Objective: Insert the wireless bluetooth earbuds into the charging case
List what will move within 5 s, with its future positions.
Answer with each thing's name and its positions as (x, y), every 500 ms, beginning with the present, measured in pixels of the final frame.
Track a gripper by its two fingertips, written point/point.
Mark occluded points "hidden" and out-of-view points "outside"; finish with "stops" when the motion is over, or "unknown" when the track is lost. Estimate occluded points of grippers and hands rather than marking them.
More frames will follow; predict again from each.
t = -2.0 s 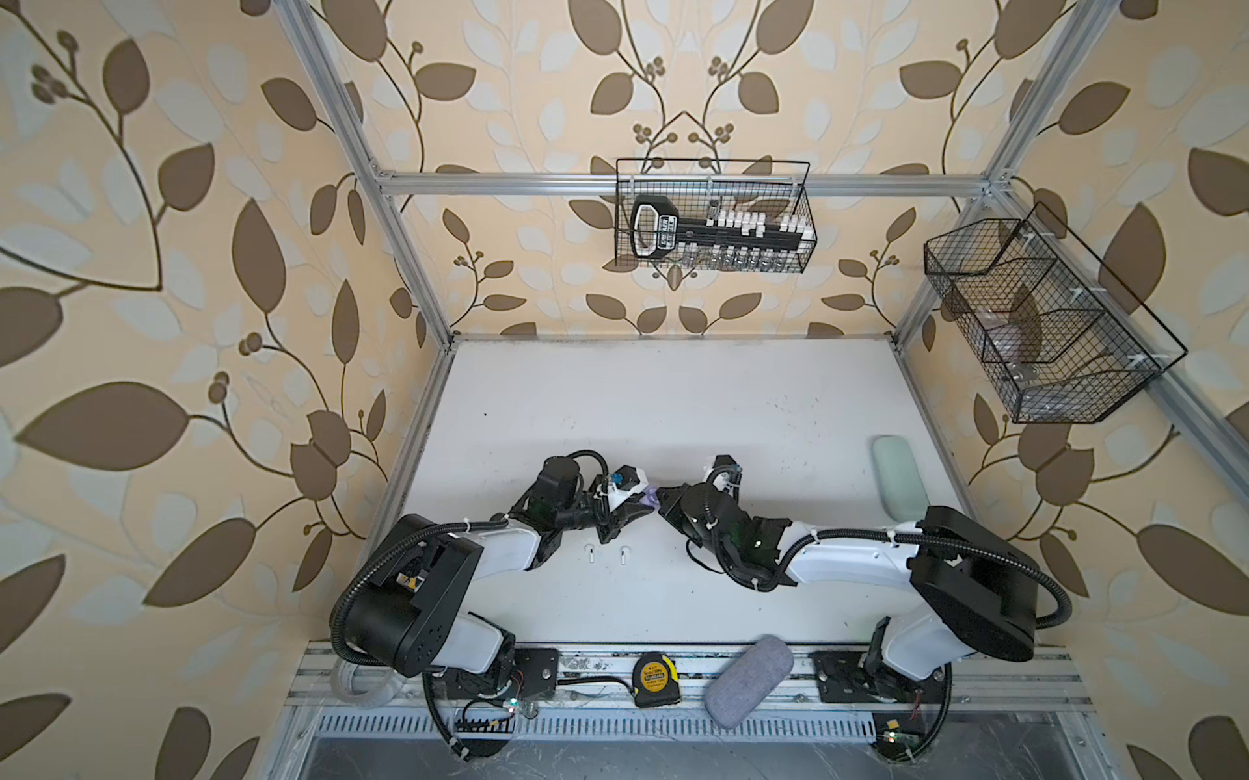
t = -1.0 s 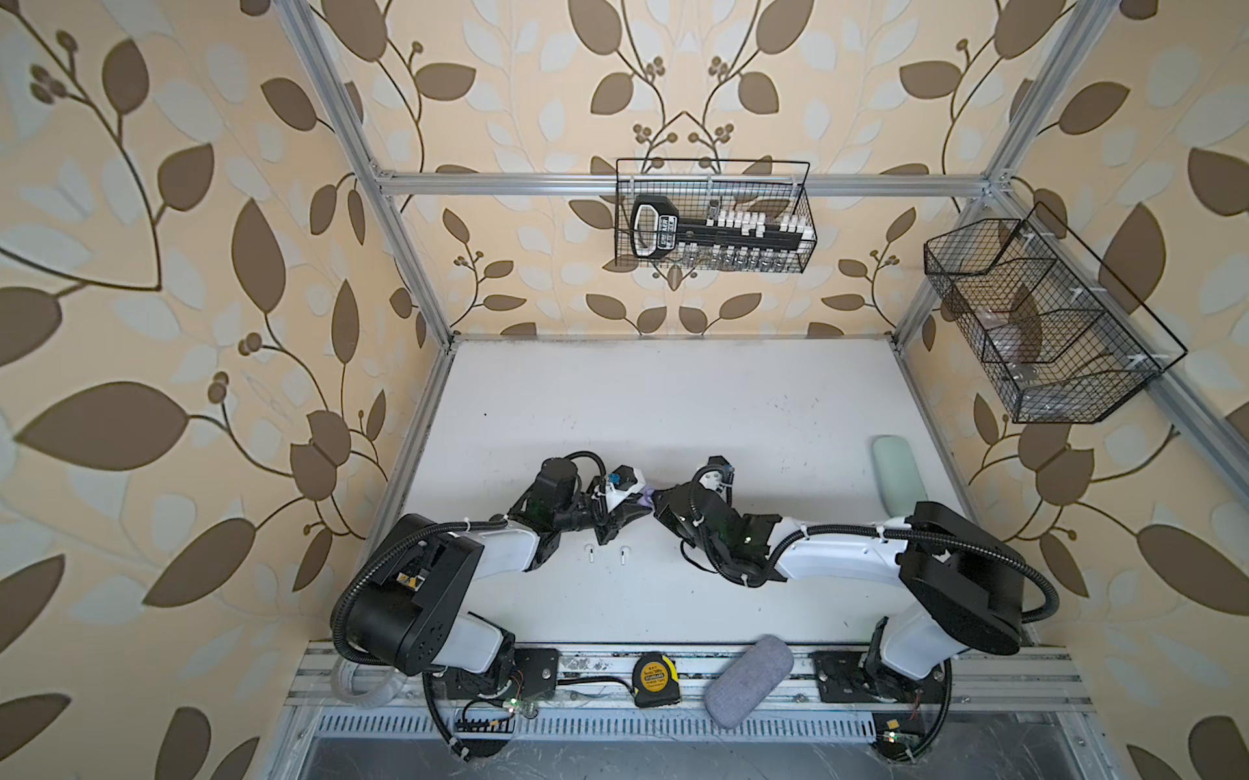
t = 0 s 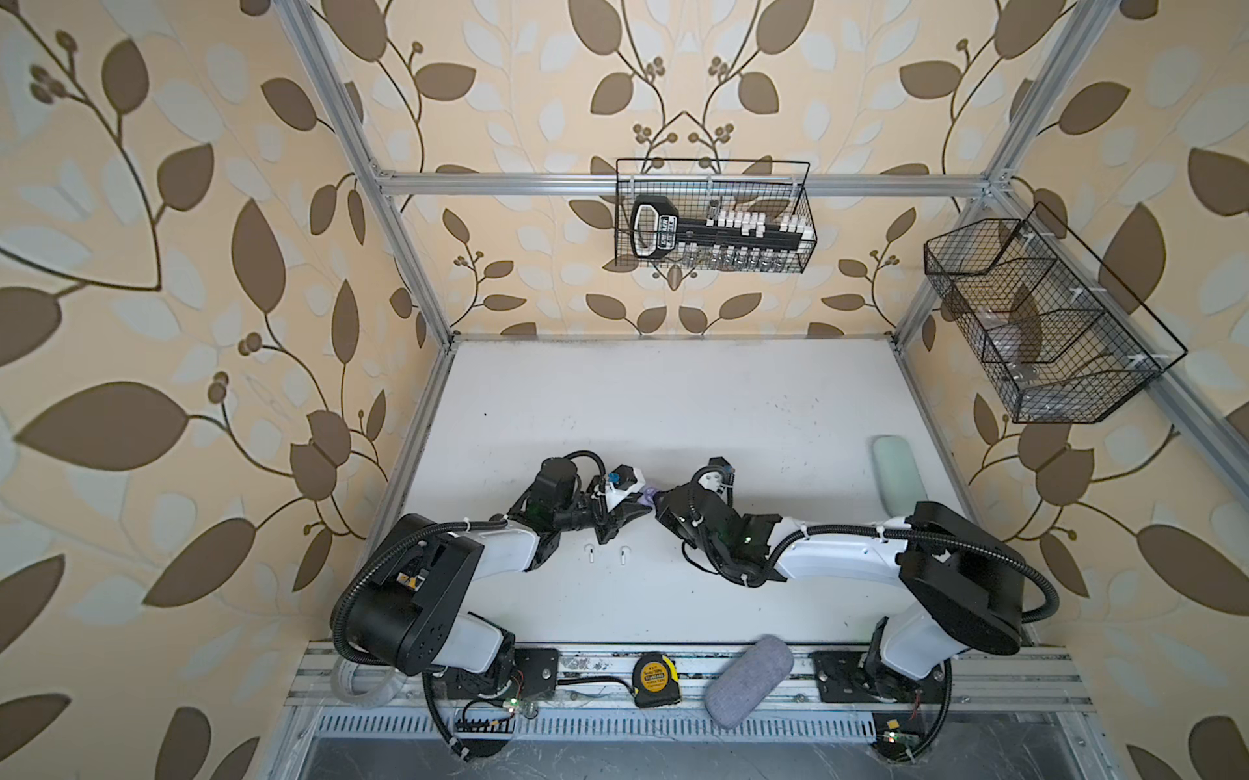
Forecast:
purple round charging case: (648, 497) (649, 497) (650, 495) (648, 504) (649, 513) stops
right gripper: (654, 501)/(656, 491) (657, 499)/(658, 489) (661, 496)/(661, 486) (680, 517)/(684, 507) (683, 536)/(687, 525) (683, 551)/(687, 540) stops

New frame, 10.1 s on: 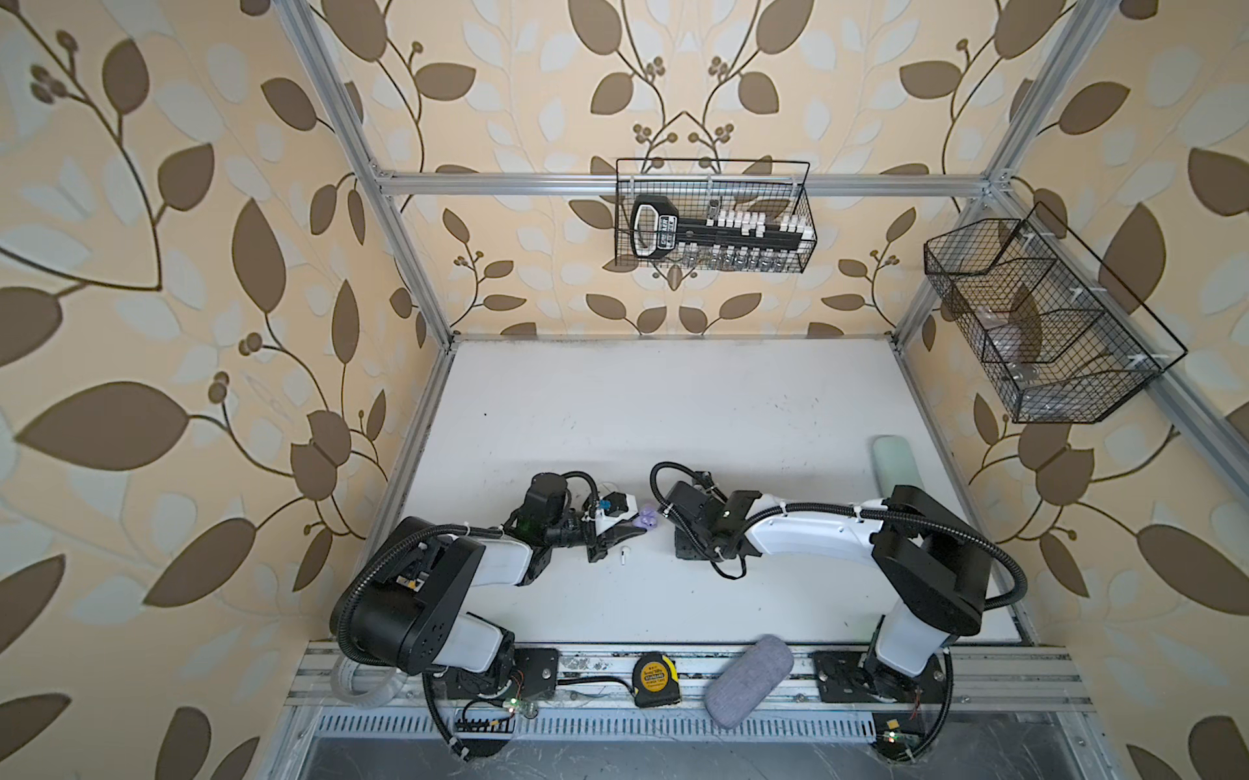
purple round charging case: (646, 519) (646, 519) (646, 519) (646, 517) (646, 515) (646, 512) (645, 509) (638, 495) stops
left gripper: (646, 528)/(640, 515) (646, 528)/(640, 513) (646, 528)/(640, 513) (646, 526)/(640, 513) (648, 525)/(640, 510) (648, 522)/(640, 506) (647, 518)/(639, 503) (642, 505)/(632, 491) stops
right gripper: (677, 556)/(681, 544) (677, 556)/(679, 548) (677, 556)/(679, 550) (677, 554)/(679, 548) (679, 544)/(681, 538) (671, 529)/(672, 523) (658, 502)/(658, 496) (650, 489)/(650, 484) (644, 487)/(644, 482) (640, 482)/(640, 476) (635, 480)/(635, 474)

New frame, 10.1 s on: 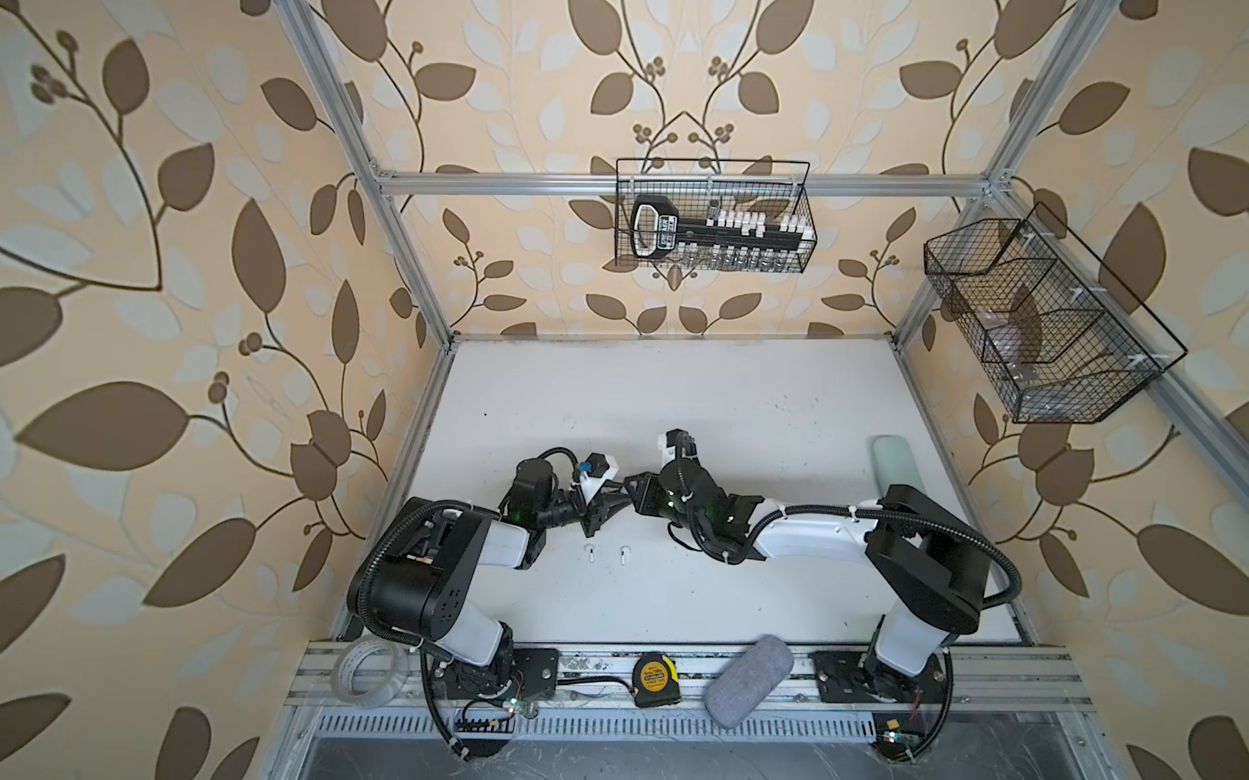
purple round charging case: (628, 489) (630, 491) (632, 492) (635, 493) (640, 496) (650, 514) (650, 521) (650, 527) stops
purple earbud: hidden hidden hidden hidden (638, 494) (648, 512) (648, 519) (648, 525) (648, 527) (648, 528) hidden
left gripper: (634, 499)/(624, 486) (635, 500)/(626, 487) (638, 502)/(628, 488) (640, 503)/(631, 489) (642, 506)/(634, 492) (650, 525)/(644, 510) (650, 531)/(644, 516) stops
right gripper: (624, 484)/(624, 478) (626, 488)/(626, 479) (629, 490)/(630, 480) (636, 489)/(638, 479) (660, 475)/(660, 464) (662, 484)/(664, 474) (652, 499)/(654, 489) (644, 511)/(646, 502) (643, 513)/(645, 504) stops

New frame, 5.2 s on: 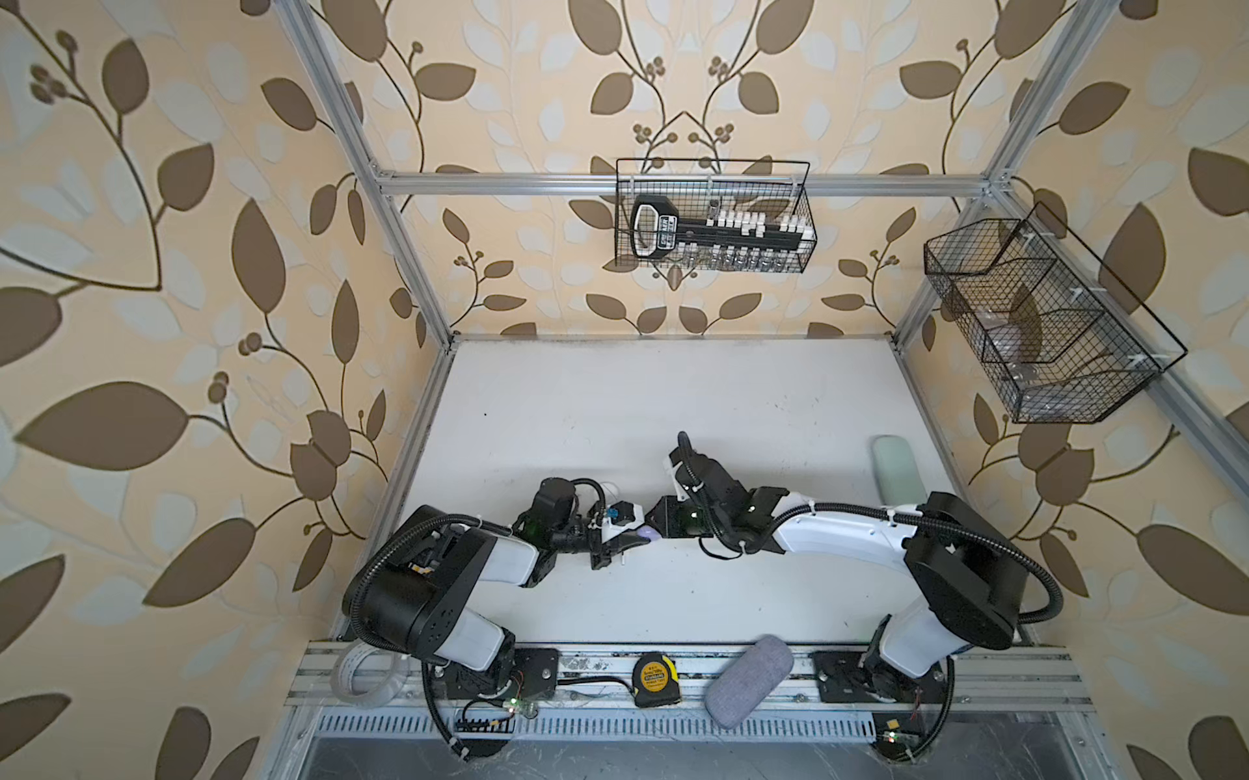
purple round charging case: (648, 532) (657, 495) (668, 460) (684, 450) (692, 470) (693, 480) (693, 480) (692, 479) (691, 478) (691, 478) hidden
left gripper: (650, 540)/(644, 525) (659, 503)/(652, 489) (670, 468)/(663, 455) (685, 457)/(683, 447) (691, 476)/(696, 466) (691, 486)/(700, 477) (689, 486)/(700, 478) (676, 479)/(690, 471) (642, 464)/(659, 455) (599, 455)/(614, 445) (576, 474)/(589, 462)
right gripper: (646, 525)/(646, 515) (694, 517)/(692, 505) (737, 510)/(733, 497) (752, 508)/(750, 495) (753, 507)/(751, 494) (753, 508)/(751, 494) (753, 509)/(751, 495) (752, 510)/(750, 497) (734, 509)/(731, 498) (695, 507)/(691, 495) (656, 505)/(652, 493)

